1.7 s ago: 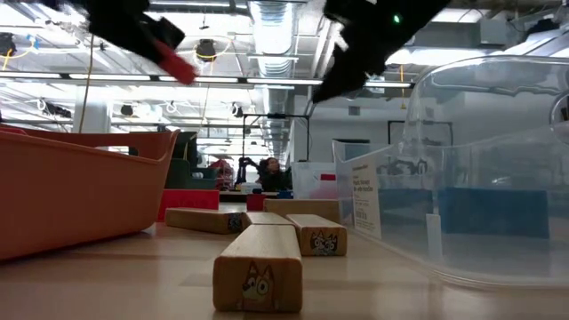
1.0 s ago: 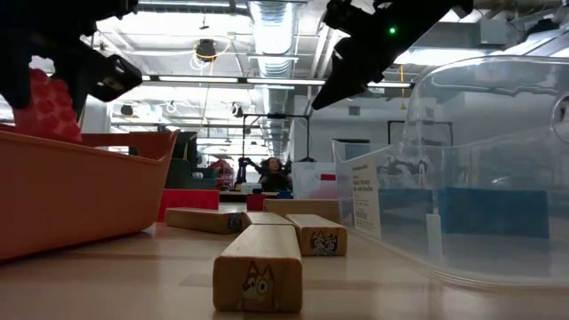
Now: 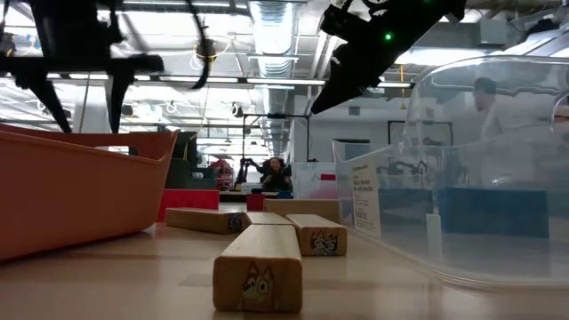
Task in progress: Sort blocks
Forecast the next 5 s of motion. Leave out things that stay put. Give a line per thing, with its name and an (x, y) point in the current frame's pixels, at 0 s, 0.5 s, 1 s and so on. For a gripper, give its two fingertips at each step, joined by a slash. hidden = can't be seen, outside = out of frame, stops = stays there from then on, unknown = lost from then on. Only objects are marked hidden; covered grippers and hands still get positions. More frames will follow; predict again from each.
robot's left gripper: (111, 135)/(74, 139) (110, 161)/(74, 159) (101, 163)/(65, 165) (100, 190)/(67, 193) (104, 198)/(79, 201) (113, 186)/(101, 188) (201, 79)/(190, 81) outside outside outside outside
robot's right gripper: (311, 112)/(318, 109) (311, 110)/(318, 107) (312, 115)/(318, 111) (308, 111)/(315, 108) (307, 110)/(314, 108) (307, 110)/(314, 108) (335, 120)/(339, 119) (298, 65)/(305, 70) (281, 17)/(289, 29) (279, 12)/(284, 19) (282, 19)/(284, 20)

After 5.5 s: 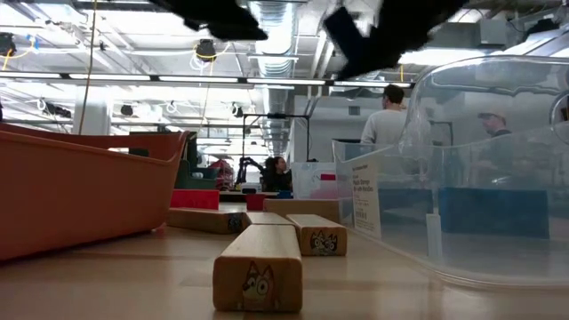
clear plastic bin with label: (462, 182) (479, 197) stops
blue rectangular block: (346, 35) (417, 123) (437, 212) stops
long blue block: (493, 212) (525, 216) (542, 219) stops
small red block: hidden (358, 209) (356, 208) (356, 208) (356, 207) (356, 207) (339, 171) (323, 143) (334, 183) (330, 191) (329, 192)
robot's left gripper: (266, 36)/(257, 26) (198, 104)/(185, 96) (201, 77)/(191, 68) (199, 83)/(190, 75) (198, 85)/(188, 77) (196, 89)/(186, 84) (193, 92)/(183, 89) (191, 103)/(181, 100) (192, 107)/(182, 105) (189, 110)/(178, 108) (195, 100)/(185, 97)
robot's right gripper: (345, 71)/(344, 74) (440, 141)/(431, 152) (409, 114)/(403, 124) (370, 147)/(367, 152) (360, 192)/(348, 191) (356, 212)/(351, 211) (329, 152)/(329, 152) (333, 143)/(333, 143) (338, 154)/(344, 153) (349, 102)/(341, 114) (376, 142)/(377, 157)

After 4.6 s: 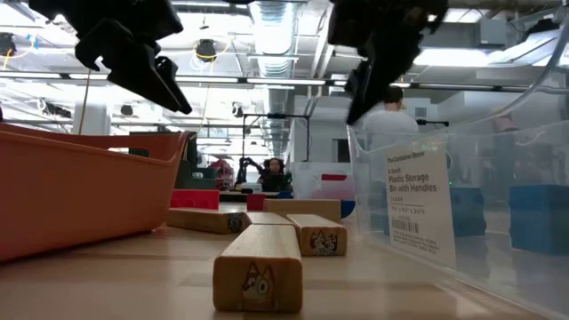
blue studded block: hidden hidden hidden hidden hidden hidden hidden hidden hidden (103, 135) (189, 36)
robot's left gripper: (189, 110)/(179, 108) (195, 100)/(185, 97) (197, 98)/(186, 96) (192, 101)/(185, 99) (160, 101)/(153, 96) (82, 145)/(62, 132) (46, 167)/(25, 163) (47, 189)/(25, 187) (59, 210)/(45, 215) (103, 144)/(99, 145) (195, 47)/(194, 44)
robot's right gripper: (360, 109)/(351, 123) (376, 139)/(378, 154) (311, 149)/(305, 157) (252, 137)/(252, 138) (259, 119)/(262, 124) (294, 149)/(296, 148) (306, 101)/(310, 105) (313, 104)/(317, 110) (311, 103)/(315, 108) (298, 84)/(301, 91) outside

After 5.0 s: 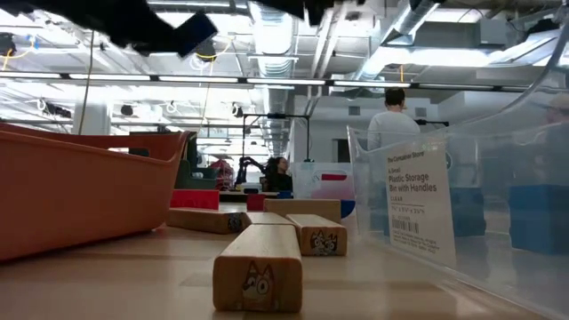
long blue block: (542, 219) (542, 219) (542, 219) (542, 219) (543, 218) (544, 218) (546, 217) (549, 217) (553, 217) (558, 217) (560, 217)
blue studded block: (189, 36) (203, 13) hidden hidden (274, 36) (370, 112) (465, 187) (523, 233) stops
robot's left gripper: (195, 47)/(194, 44) outside outside outside (254, 27)/(252, 18) (209, 80)/(203, 72) (208, 81)/(201, 74) (208, 81)/(201, 74) (205, 84)/(198, 78) (202, 87)/(195, 82) (202, 88)/(194, 83)
robot's right gripper: outside outside outside outside outside (369, 51)/(360, 69) (416, 57)/(400, 105) (354, 113)/(350, 127) (338, 177)/(330, 182) (345, 207)/(334, 209) (336, 211)/(331, 211)

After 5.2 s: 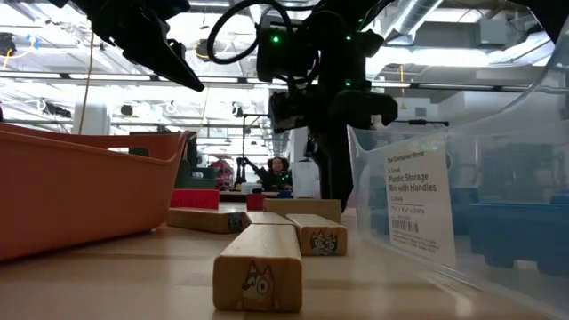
blue studded block: (525, 236) (525, 236) (525, 236) (525, 236) (525, 236) (525, 236) (525, 236) (509, 234) (503, 234) stops
blue curved block: (334, 204) (366, 112) (405, 67) (455, 138) (485, 222) (485, 222) (485, 222) (468, 222) (462, 222) stops
wooden block: (301, 212) (301, 212) (301, 212) (301, 212) (301, 212) (301, 212) (301, 212) (305, 208) (255, 95) hidden hidden
robot's left gripper: (202, 88)/(194, 83) (197, 93)/(189, 88) (194, 96)/(185, 92) (192, 96)/(181, 90) (192, 98)/(181, 92) (164, 88)/(157, 82) (157, 86)/(151, 79) (156, 86)/(150, 80) (168, 86)/(160, 79) (190, 77)/(181, 69) (203, 27)/(192, 14)
robot's right gripper: (336, 211)/(331, 211) (353, 128)/(348, 134) (455, 33)/(439, 56) (430, 19)/(413, 60) (290, 106)/(289, 123) (282, 194)/(278, 196) (283, 212)/(279, 209) (296, 221)/(295, 221) (255, 104)/(255, 105) (177, 4)/(178, 4) outside

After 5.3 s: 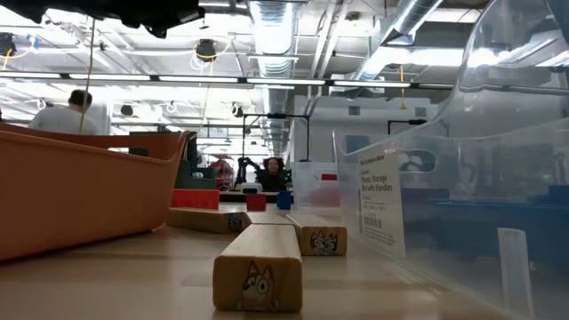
wooden block: hidden (188, 48) (195, 76) hidden hidden hidden hidden hidden hidden hidden hidden
wooden block with cartoon dog: (205, 220) (205, 220) (205, 220) (205, 220) (205, 220) (205, 220) (205, 220) (205, 220) (223, 181) (245, 131) (238, 80)
robot's left gripper: (203, 12)/(198, 5) (202, 50)/(201, 48) (190, 128)/(191, 127) (174, 171)/(176, 170) (181, 116)/(180, 113) (169, 88)/(169, 85) (163, 73)/(161, 68) (158, 75)/(155, 70) (155, 73)/(153, 68) (151, 75)/(147, 70) (168, 89)/(160, 83)
robot's right gripper: outside (244, 8)/(248, 17) (310, 85)/(309, 90) (328, 59)/(328, 64) (290, 74)/(293, 82) (235, 127)/(248, 139) (196, 193)/(229, 196) (198, 230)/(230, 221) (219, 236)/(231, 231) (277, 161)/(279, 161) (236, 77)/(239, 77)

